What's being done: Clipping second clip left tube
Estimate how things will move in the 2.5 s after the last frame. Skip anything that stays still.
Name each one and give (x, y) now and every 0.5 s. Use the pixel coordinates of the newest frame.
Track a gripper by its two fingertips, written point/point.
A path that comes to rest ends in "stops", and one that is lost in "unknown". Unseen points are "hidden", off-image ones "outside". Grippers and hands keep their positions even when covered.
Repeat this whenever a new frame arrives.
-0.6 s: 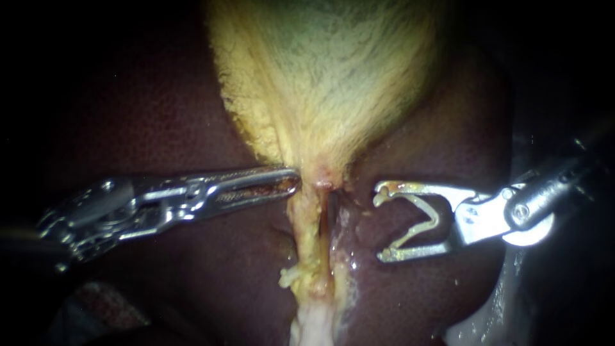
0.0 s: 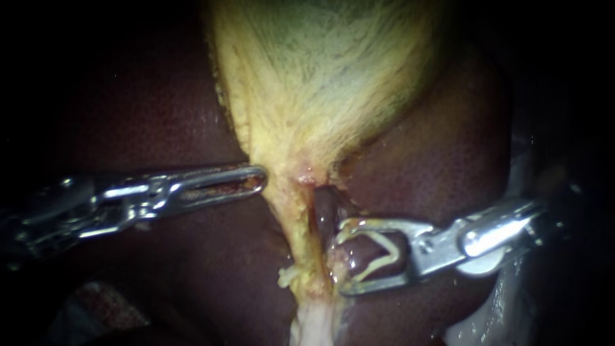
white surgical clip: (370, 256) (347, 251) (325, 246) (306, 254) (289, 269) (286, 272)
yellowish gallbladder duct: (298, 233) (290, 232) (283, 232) stops
left gripper: (266, 176)/(264, 183) (258, 180)/(255, 188) (249, 185)/(246, 193) (254, 183)/(251, 192) (260, 181)/(257, 190) (262, 181)/(259, 189)
right gripper: (340, 226)/(341, 291) (321, 222)/(320, 283) (302, 219)/(300, 275) (280, 231)/(281, 284) (263, 253)/(266, 296) (260, 260)/(262, 292)

